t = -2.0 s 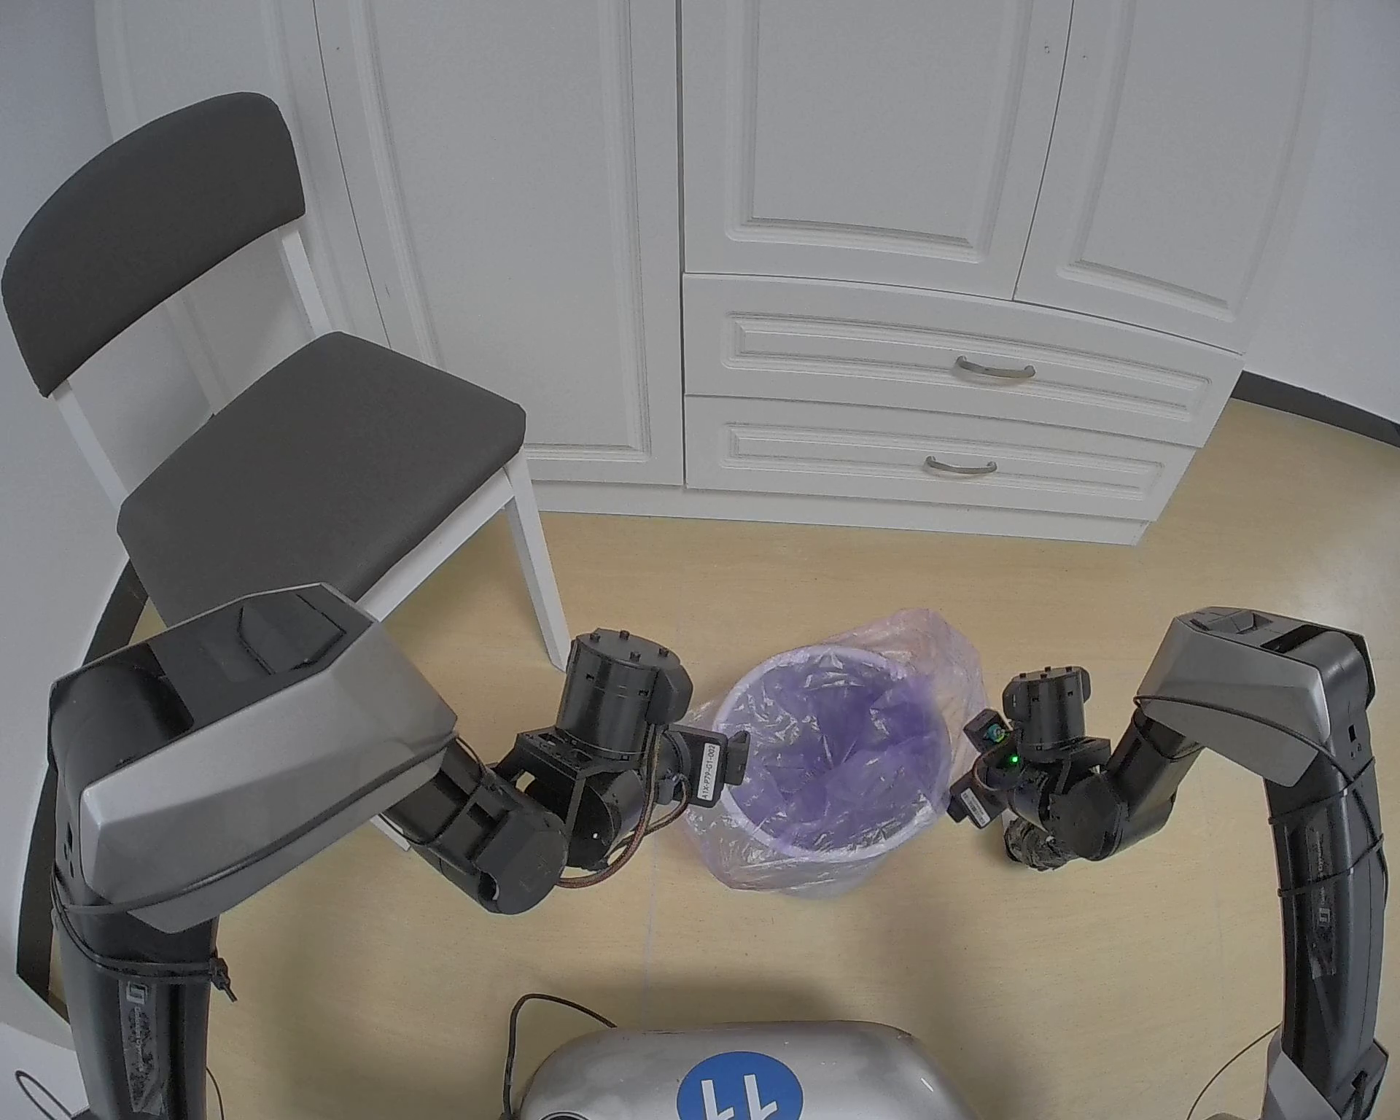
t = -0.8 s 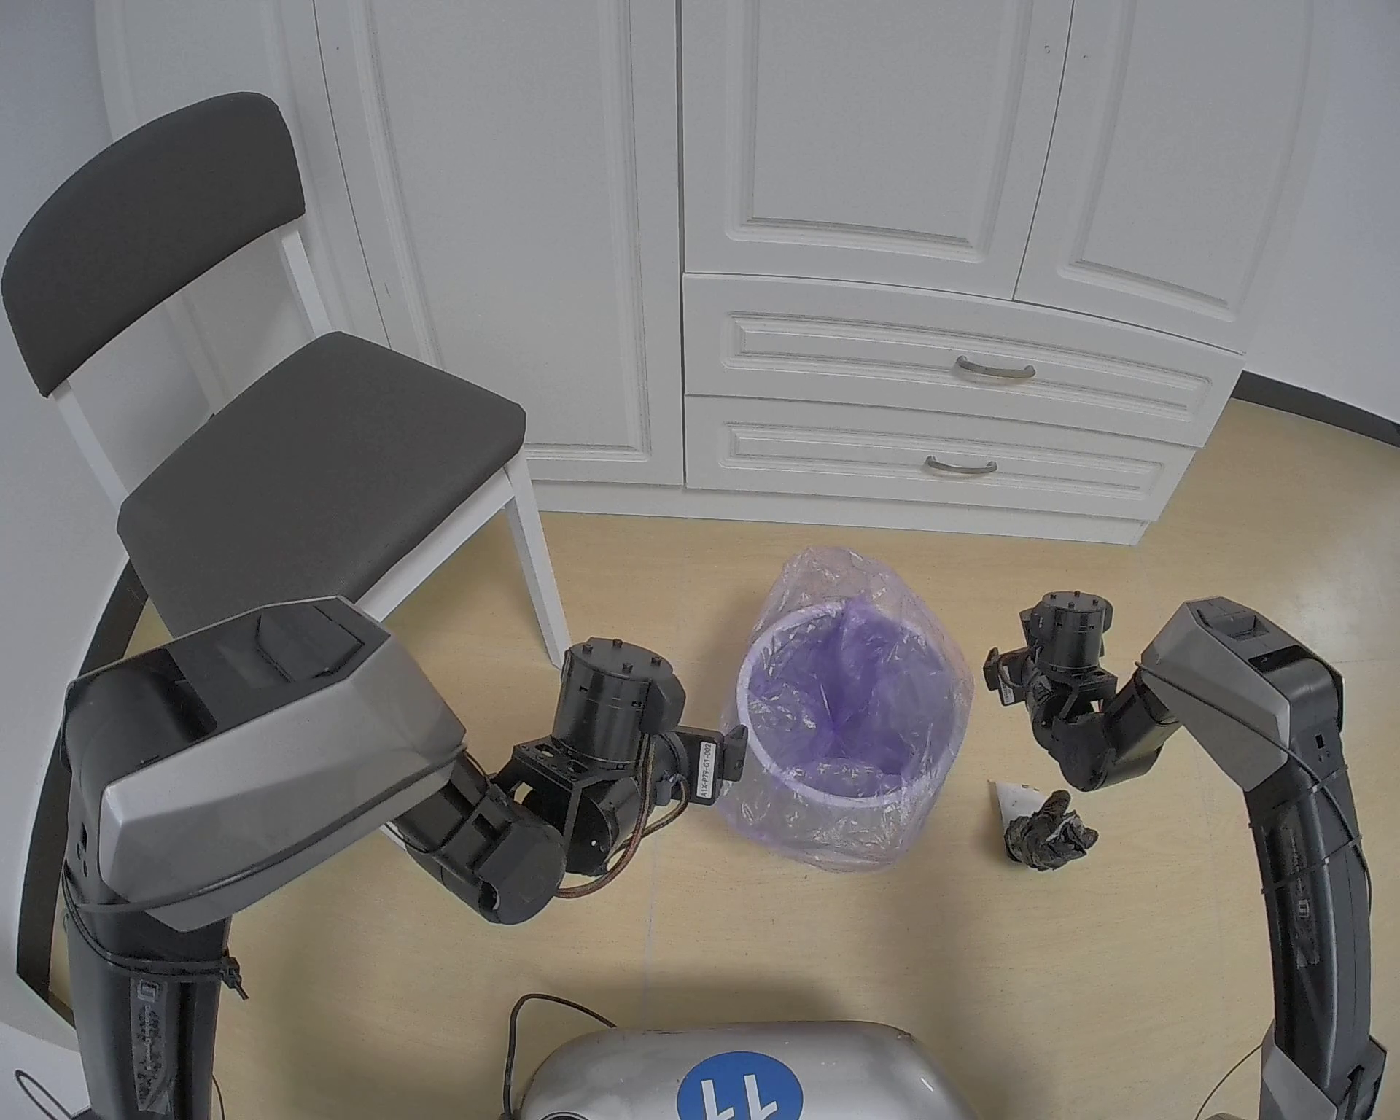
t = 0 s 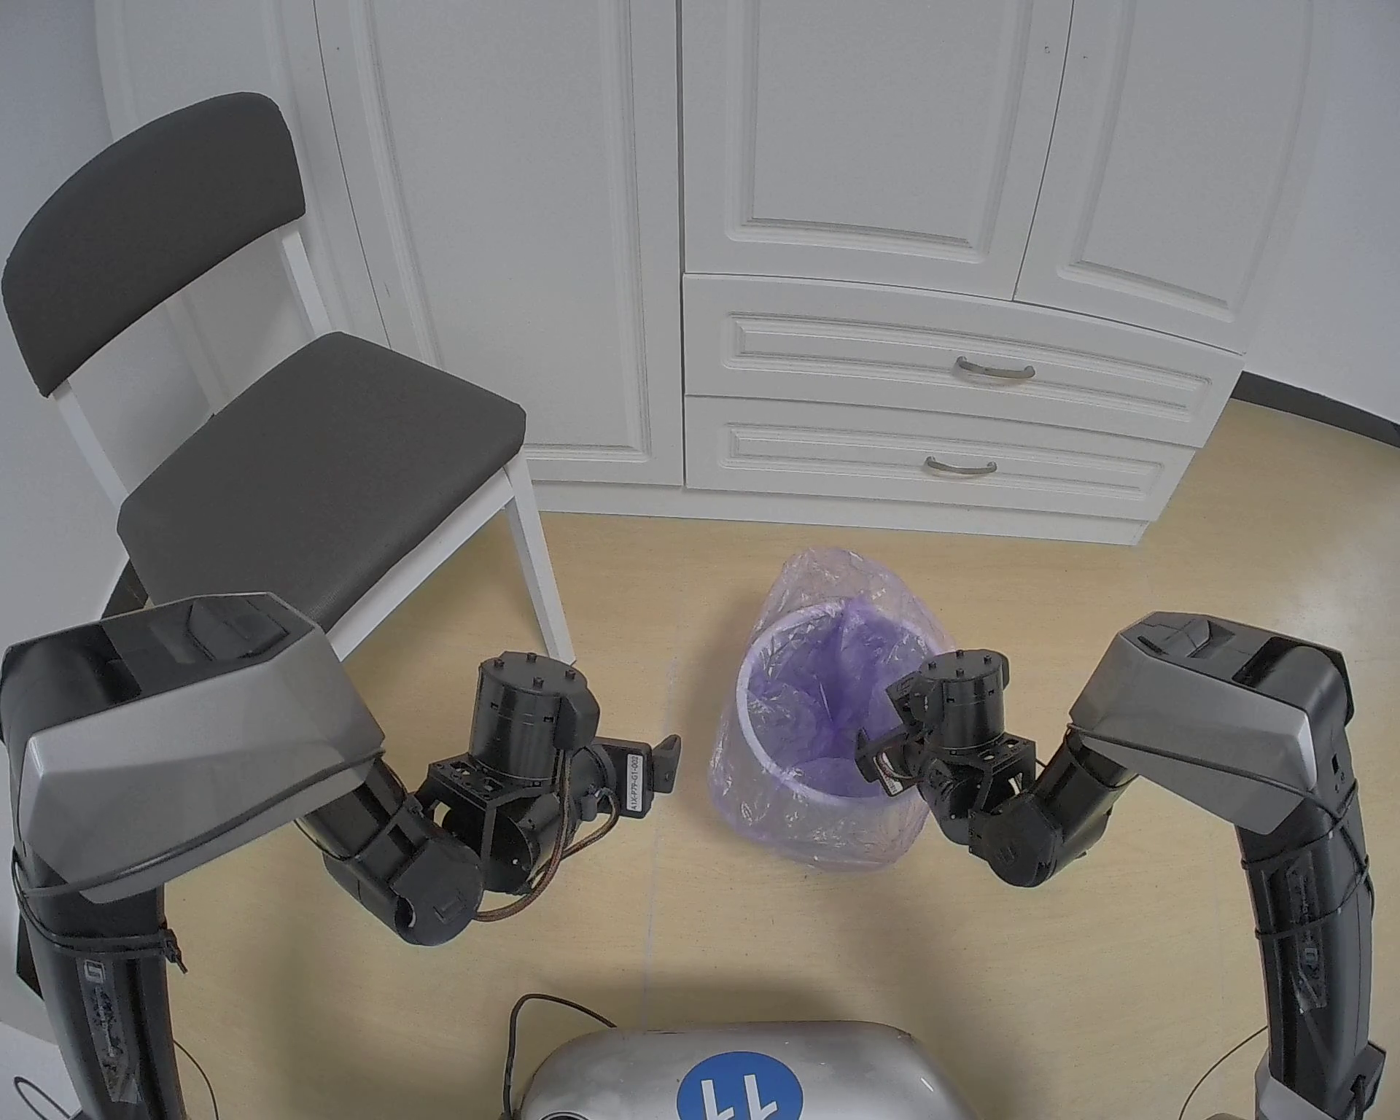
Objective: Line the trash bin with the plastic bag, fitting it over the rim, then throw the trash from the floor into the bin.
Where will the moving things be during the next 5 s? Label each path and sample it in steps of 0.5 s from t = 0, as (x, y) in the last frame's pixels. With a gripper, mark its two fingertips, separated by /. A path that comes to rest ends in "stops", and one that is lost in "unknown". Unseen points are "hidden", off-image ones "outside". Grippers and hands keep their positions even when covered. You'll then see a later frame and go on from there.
robot's left gripper: (558, 725)/(670, 739) (551, 719)/(663, 732) (551, 710)/(664, 723) (565, 714)/(679, 728) (580, 715)/(691, 729) (600, 712)/(711, 727) (625, 705)/(736, 722) (643, 708)/(753, 730) (604, 722)/(716, 745) (563, 716)/(678, 736) (549, 710)/(664, 727)
robot's right gripper: (871, 729)/(957, 679) (904, 725)/(984, 673) (969, 687)/(1049, 639) (1001, 705)/(1077, 654) (990, 746)/(1061, 693) (980, 744)/(1048, 693) (965, 721)/(1030, 674) (976, 726)/(1042, 678) (951, 663)/(1029, 615) (838, 669)/(927, 642) (818, 674)/(905, 661)

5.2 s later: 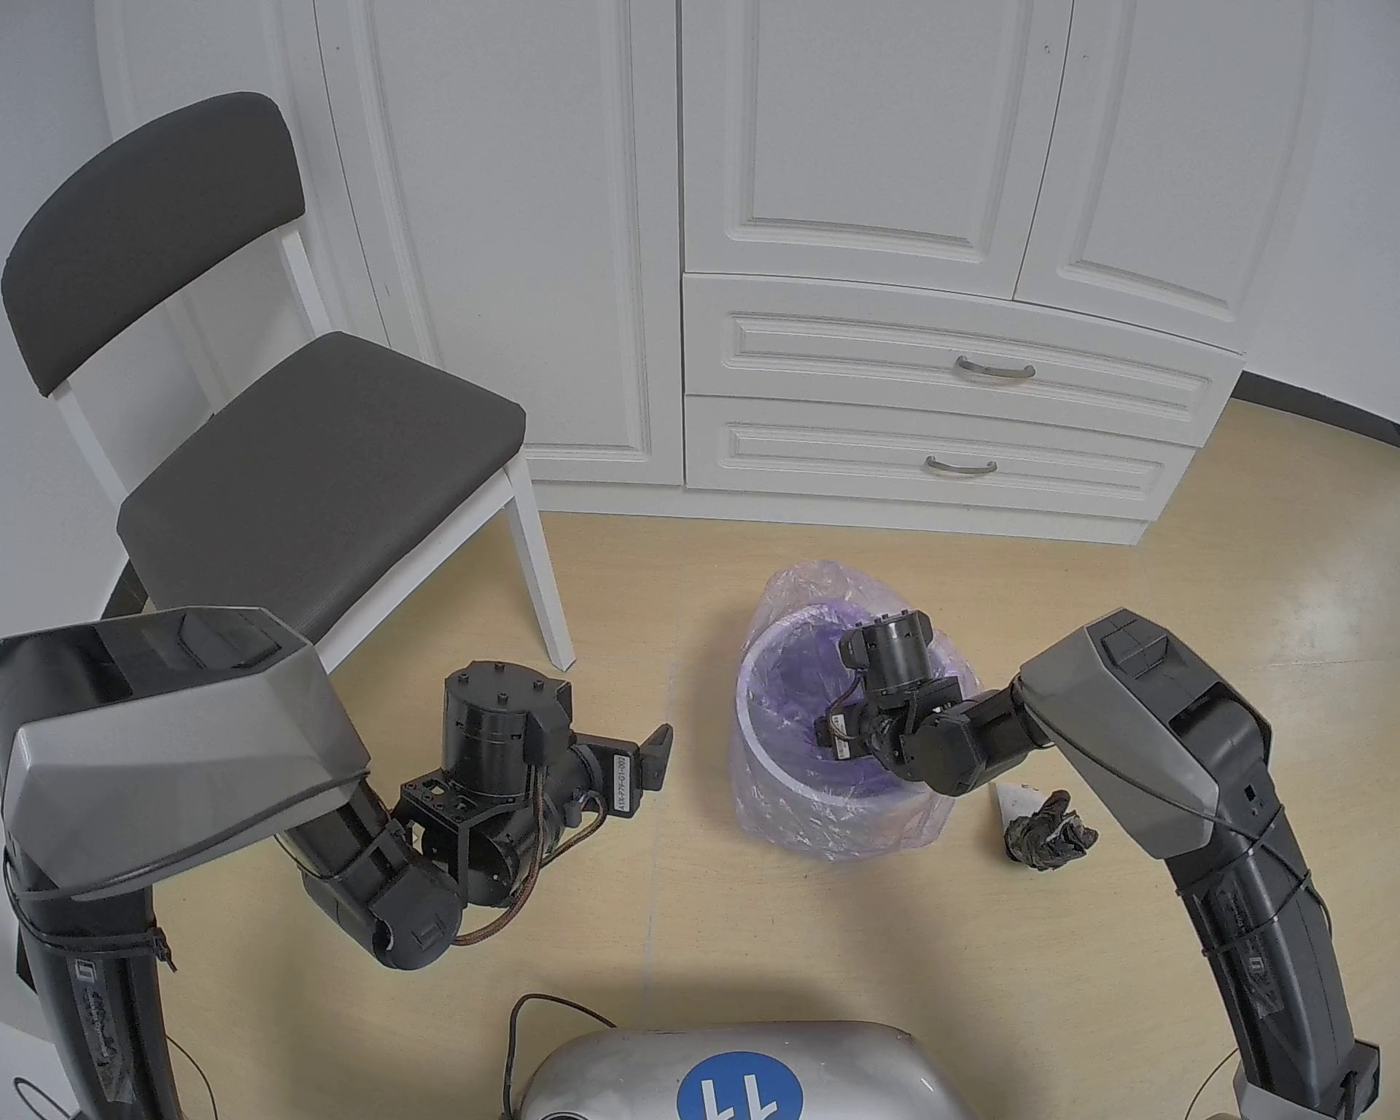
lavender trash bin: (844, 724) (844, 724) (844, 724) (844, 724) (837, 732) (817, 751) stops
translucent purple plastic bag: (849, 713) (843, 722) (846, 724) (847, 726) (839, 738) (819, 761) (814, 775) stops
robot's left gripper: (548, 710)/(662, 728) (545, 713)/(660, 732) (543, 712)/(657, 730) (542, 715)/(657, 733) (536, 724)/(652, 743) (538, 722)/(654, 741) (538, 724)/(653, 743) (532, 724)/(647, 741) (533, 722)/(649, 740) (575, 743)/(689, 775) (667, 684)/(771, 713)
robot's right gripper: (830, 720)/(916, 699) (824, 775)/(912, 737) (833, 667)/(923, 641) (882, 598)/(966, 591) (922, 623)/(1001, 618) (928, 672)/(1008, 660) (931, 707)/(1008, 692) (930, 748)/(1004, 735) (947, 697)/(1024, 688) (1020, 657)/(1099, 640) (1067, 705)/(1149, 694)

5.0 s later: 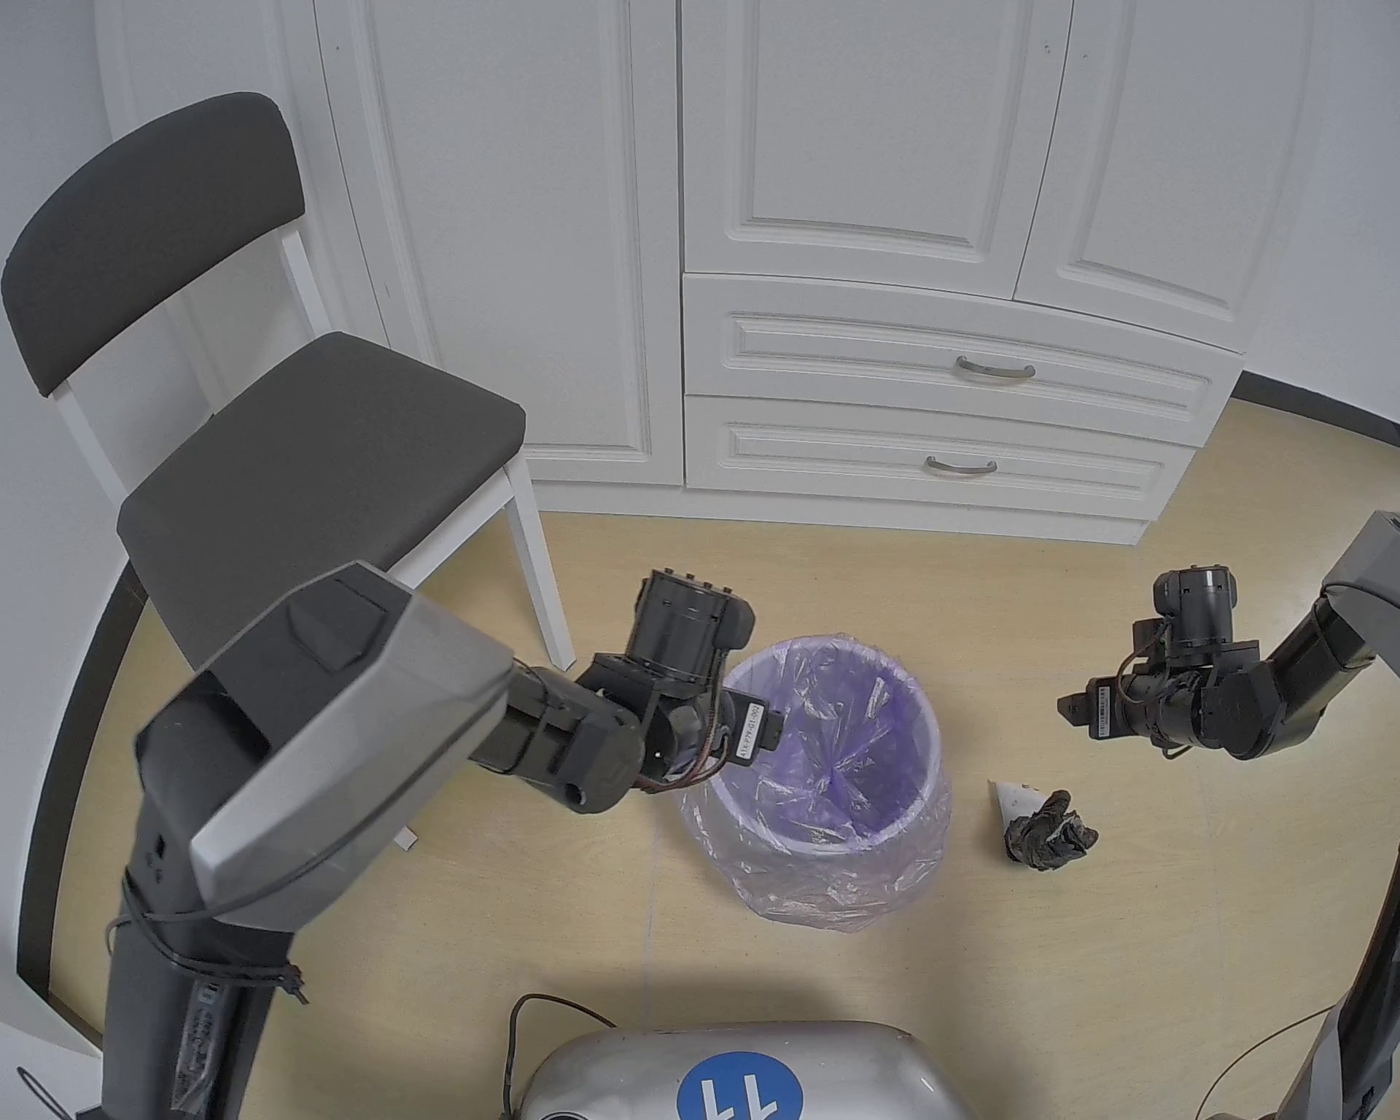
robot's left gripper: (667, 684)/(771, 713) (672, 728)/(763, 771) (635, 758)/(730, 796) (595, 747)/(697, 774) (589, 761)/(688, 786) (629, 739)/(724, 760) (630, 721)/(723, 736) (609, 754)/(702, 767) (592, 765)/(687, 776) (575, 773)/(673, 782) (555, 764)/(656, 772)
robot's right gripper: (1067, 705)/(1149, 694) (1091, 711)/(1172, 703) (1096, 710)/(1178, 700) (1089, 720)/(1172, 707) (1085, 731)/(1167, 715) (1084, 735)/(1166, 719) (1086, 750)/(1165, 736) (1051, 796)/(1125, 783) (1020, 761)/(1090, 755) (1013, 830)/(1082, 819) (1016, 834)/(1076, 825)

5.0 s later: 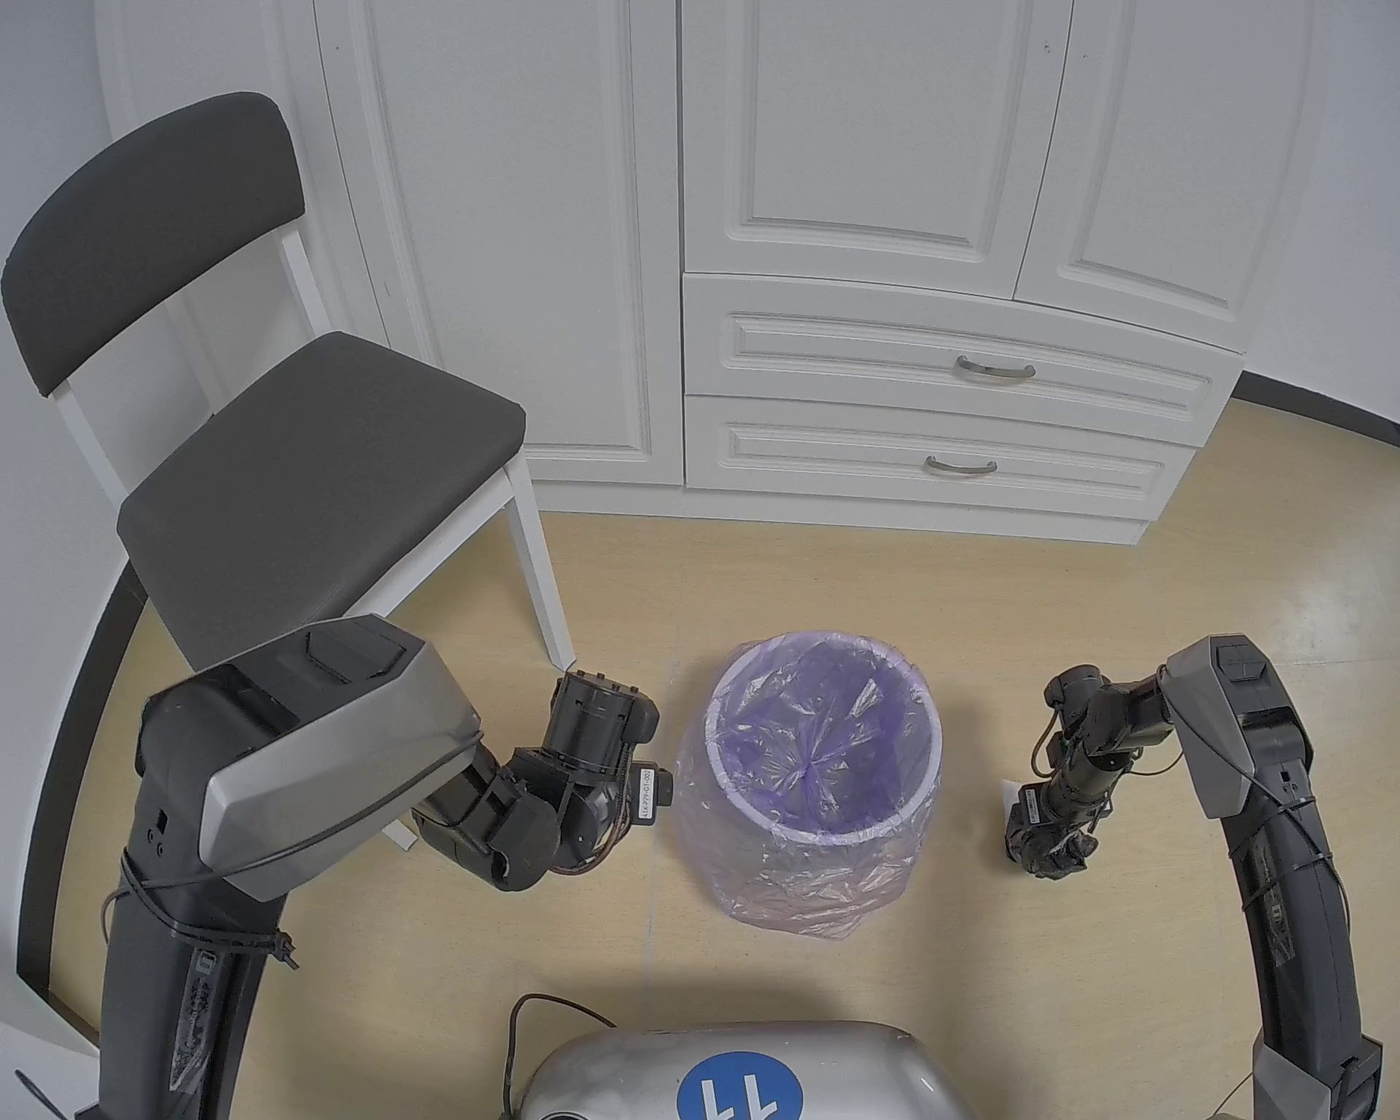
crumpled black and white trash: (1046, 831) (1048, 831) (1057, 829) (1045, 793) (1033, 756) (1022, 720) (1054, 652) (1148, 541) (1226, 444) (1205, 423) (1185, 402)
robot's left gripper: (555, 764)/(656, 772) (512, 759)/(618, 763) (393, 767)/(506, 761) (321, 715)/(432, 697) (311, 695)/(424, 678) (303, 672)/(416, 655) (300, 663)/(414, 646) (293, 691)/(400, 675) (208, 684)/(306, 658) (192, 679)/(287, 654) (204, 659)/(304, 642)
robot's right gripper: (1016, 834)/(1076, 825) (1048, 829)/(1052, 829) (1056, 825)/(1060, 825) (1067, 796)/(1070, 796) (1050, 776)/(1054, 778) (1037, 712)/(1040, 714) (1049, 682)/(1053, 683) (1162, 527)/(1166, 525) (1247, 462)/(1251, 460) (1253, 450)/(1258, 448) (1194, 445)/(1199, 442)

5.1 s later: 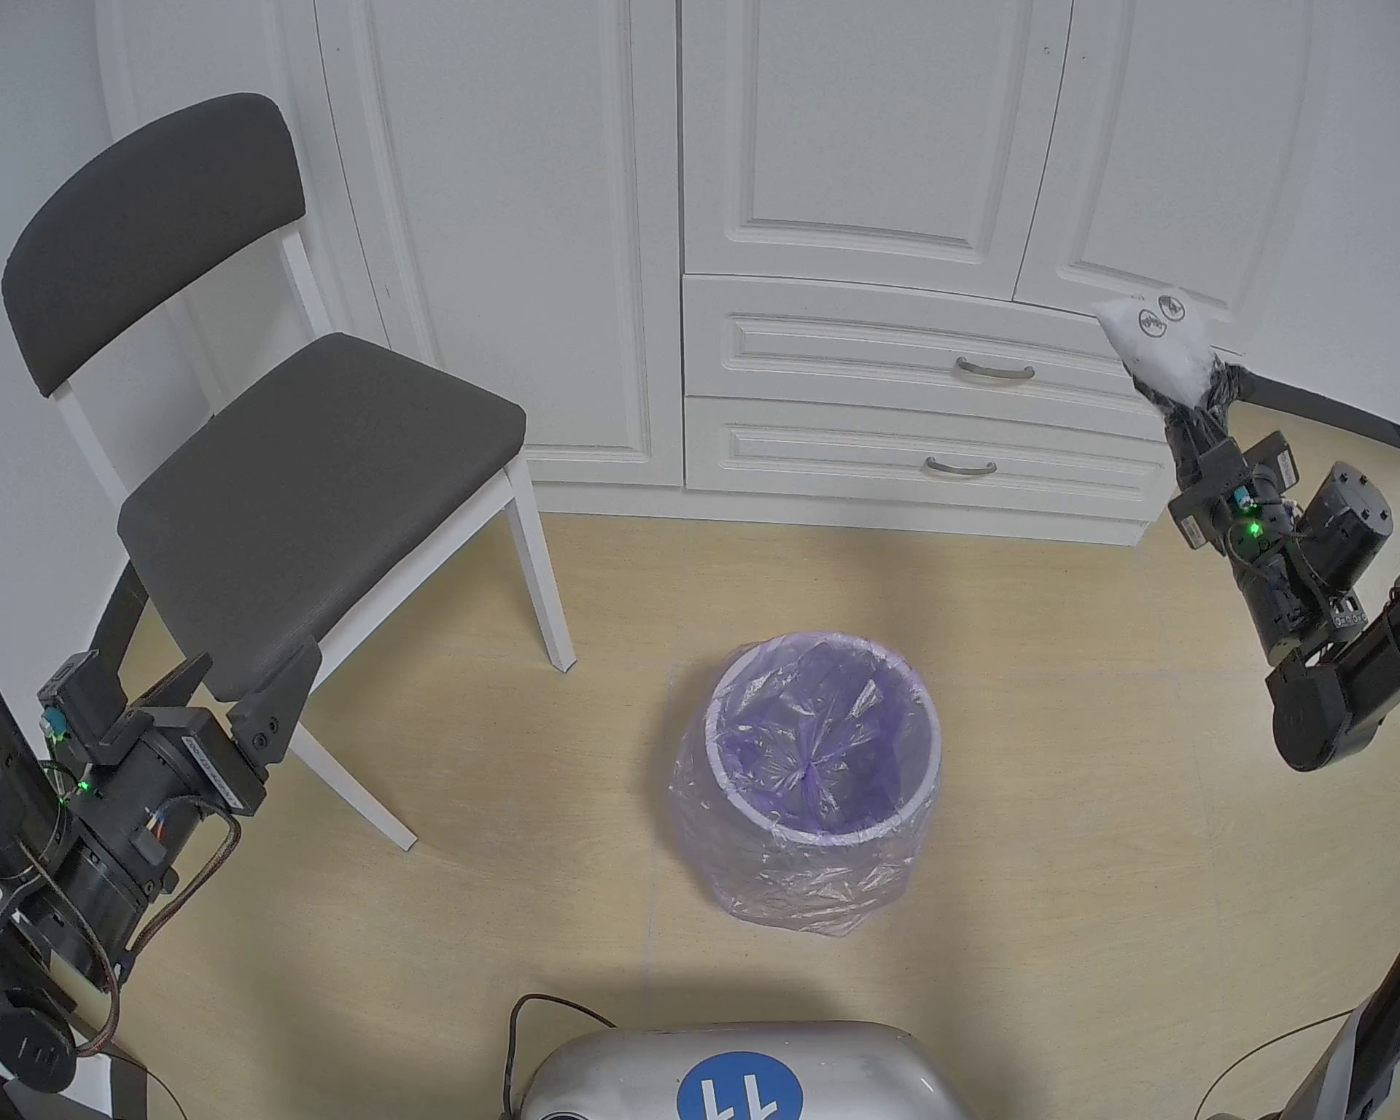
crumpled black and white trash: (1181, 398) (1146, 450) (1110, 502) (1016, 556) (904, 620) (874, 711) (844, 744) (831, 747) (835, 771) (834, 775) (829, 760)
robot's left gripper: (207, 658)/(309, 646) (215, 667)/(320, 662) (236, 632)/(342, 627) (288, 588)/(397, 580) (255, 560)/(365, 558) (226, 527)/(338, 526) (243, 529)/(360, 537) (259, 527)/(382, 548) (264, 528)/(388, 552) (253, 519)/(376, 540) (249, 515)/(372, 536)
robot's right gripper: (1194, 417)/(1198, 414) (1155, 467)/(1160, 466) (1129, 560)/(1133, 562) (1031, 501)/(1035, 506) (927, 600)/(931, 604) (880, 707)/(885, 710) (855, 732)/(860, 735) (830, 732)/(833, 735) (850, 769)/(854, 772) (829, 784)/(833, 786) (823, 723)/(826, 726)

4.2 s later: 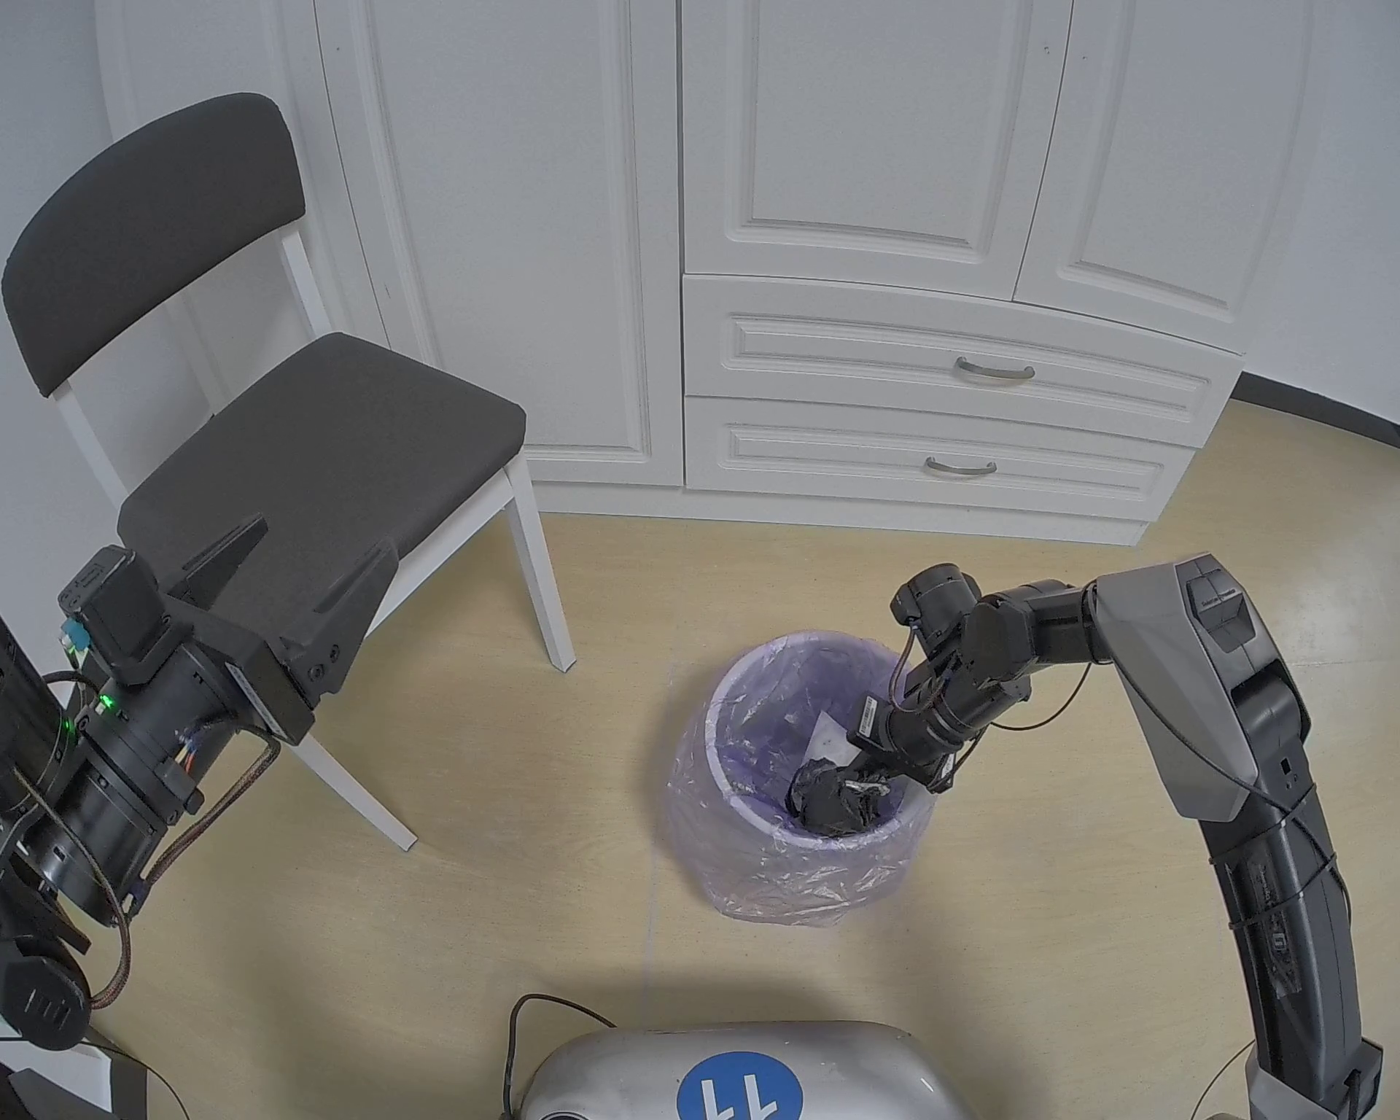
crumpled black and white trash: (838, 783) (832, 769) (827, 755) (817, 770) (807, 763) (806, 747) (815, 761) (812, 760) (822, 764) stops
robot's right gripper: (848, 781)/(853, 783) (818, 756)/(821, 758) (836, 743)/(840, 745) (832, 754)/(836, 756) (811, 764)/(815, 767) (825, 723)/(828, 726) (818, 741)/(822, 744) (819, 754)/(823, 756) (790, 725)/(848, 763) (789, 660)/(852, 720) (793, 574)/(861, 640)

